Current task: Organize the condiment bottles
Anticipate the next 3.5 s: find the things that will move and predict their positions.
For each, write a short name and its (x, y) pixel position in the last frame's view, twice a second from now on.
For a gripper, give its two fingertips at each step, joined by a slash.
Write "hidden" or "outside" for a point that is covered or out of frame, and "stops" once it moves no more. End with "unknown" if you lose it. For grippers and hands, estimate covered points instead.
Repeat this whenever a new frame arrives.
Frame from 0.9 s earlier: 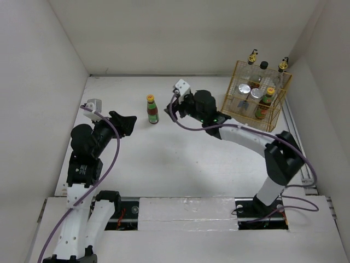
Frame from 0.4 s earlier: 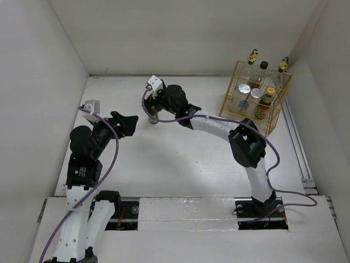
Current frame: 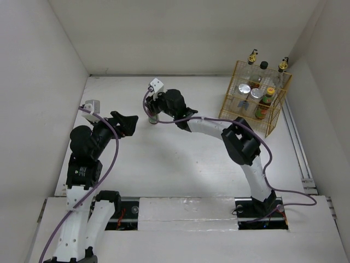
yellow-capped sauce bottle: (153, 110) (211, 82) (226, 85) (233, 94) (238, 102) (236, 109) stops
robot's right gripper: (144, 104)/(149, 99) (209, 70)/(216, 66) (238, 81)/(246, 79) (237, 82)/(245, 80) (235, 83)/(243, 81) (235, 93)/(243, 92) (238, 77)/(258, 75) (204, 105)/(221, 91)

